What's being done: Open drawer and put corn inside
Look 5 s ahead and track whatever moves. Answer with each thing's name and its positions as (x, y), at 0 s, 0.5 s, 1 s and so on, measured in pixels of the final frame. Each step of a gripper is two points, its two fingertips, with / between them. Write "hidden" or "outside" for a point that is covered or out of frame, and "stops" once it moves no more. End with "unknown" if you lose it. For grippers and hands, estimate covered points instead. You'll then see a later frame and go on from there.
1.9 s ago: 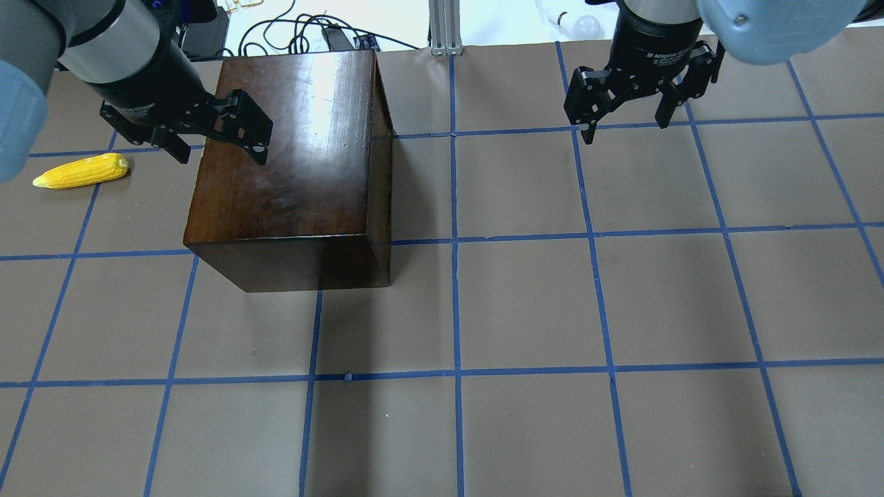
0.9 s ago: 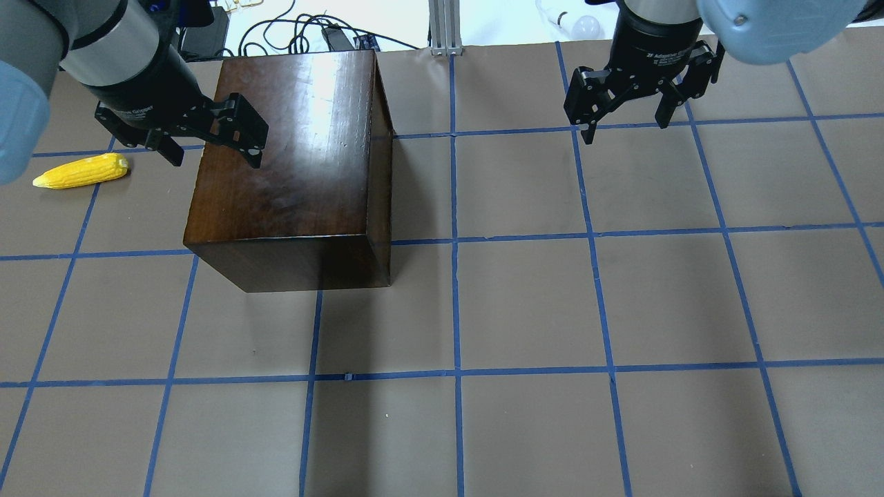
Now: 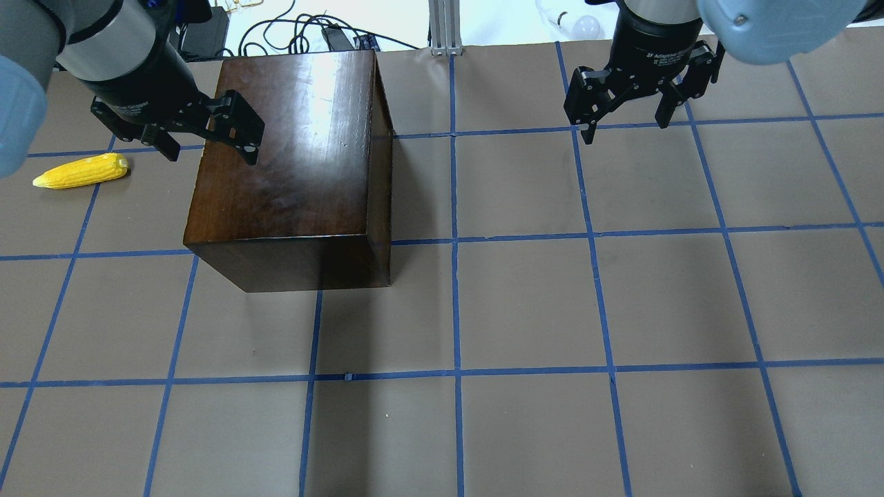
robot's left gripper: (178, 159)/(255, 163) (176, 148)/(252, 153) (186, 112)/(254, 113) (161, 106)/(218, 106) (137, 131)/(186, 132) (151, 150)/(195, 147) (166, 160)/(207, 159) (165, 166)/(208, 159) (166, 169)/(208, 160) (175, 176)/(217, 166) (178, 181)/(219, 171)

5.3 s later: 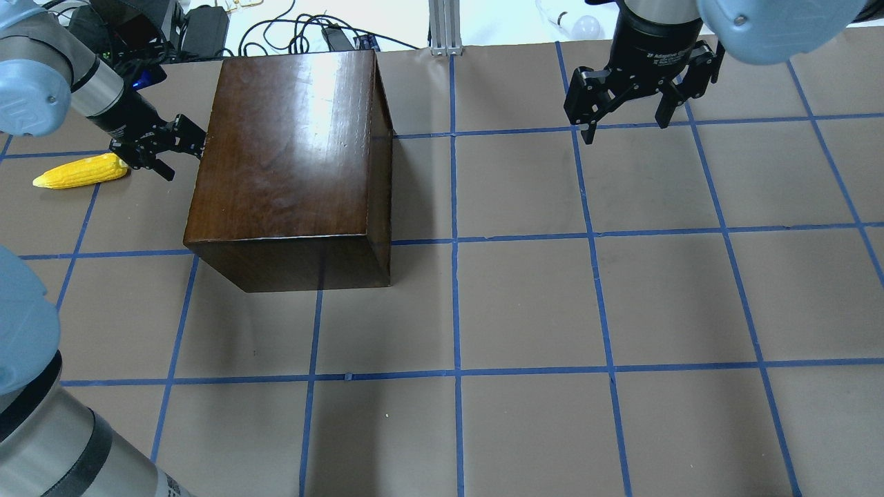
wooden drawer with pale interior: hidden (274, 167) (264, 168) (253, 168) (246, 168) (240, 168) (230, 169) (222, 170) (218, 170) stops
robot's left gripper: (179, 182)/(220, 172) (181, 182)/(221, 172) (168, 180)/(209, 170) (154, 179)/(195, 168) (144, 180)/(185, 168) (141, 179)/(182, 168) (131, 182)/(172, 170) (118, 184)/(159, 171) (109, 186)/(150, 173) stops

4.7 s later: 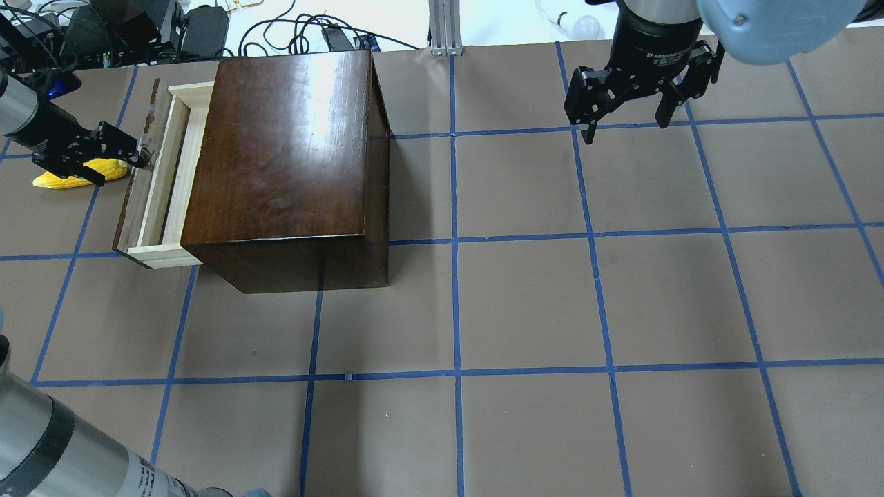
robot's left gripper: (107, 185)/(148, 172) (105, 184)/(147, 171) (93, 173)/(136, 159) (62, 155)/(108, 143) (26, 134)/(67, 149) (19, 117)/(47, 145) (33, 120)/(42, 155) (67, 147)/(60, 184) (83, 151)/(74, 188) (91, 152)/(82, 189) (97, 157)/(88, 193)

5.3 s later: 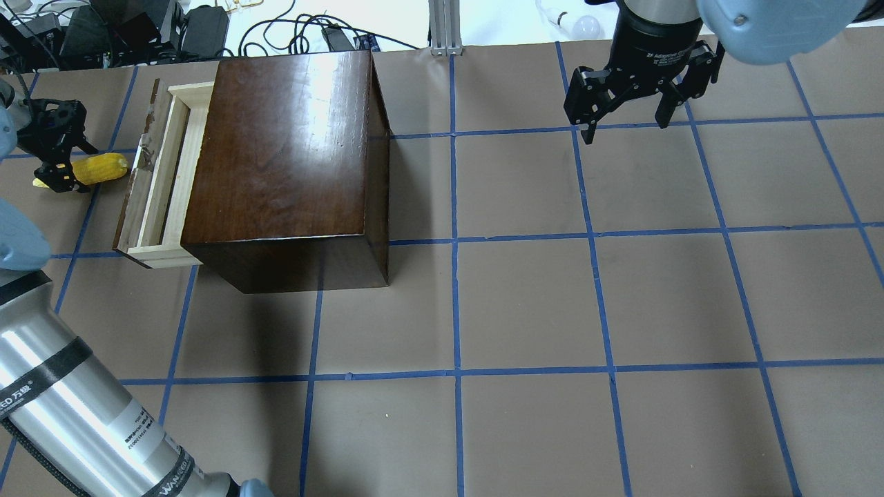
yellow corn cob: (83, 171) (83, 171) (73, 163) (36, 120) (61, 108) (85, 97) (110, 86) (129, 108) (149, 129) (167, 150) (172, 158)
robot's left gripper: (99, 158)/(90, 194) (100, 169)/(95, 188) (86, 155)/(84, 167) (47, 121)/(47, 134) (47, 93)/(52, 105) (73, 81)/(85, 88) (114, 82)/(130, 84) (154, 116)/(171, 114) (170, 144)/(186, 142) (175, 153)/(190, 153) (169, 153)/(188, 152)

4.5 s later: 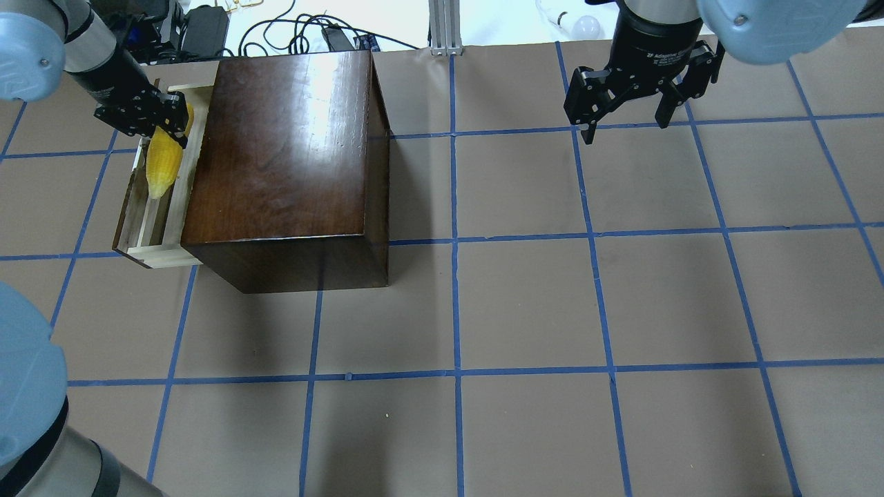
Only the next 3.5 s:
yellow corn cob: (167, 149) (172, 158) (178, 165) stops
robot's left gripper: (174, 153)/(190, 152) (170, 153)/(188, 153) (137, 142)/(188, 141) (116, 126)/(174, 123) (169, 110)/(238, 107) (180, 129)/(255, 128) (175, 151)/(251, 150) (176, 159)/(252, 159)

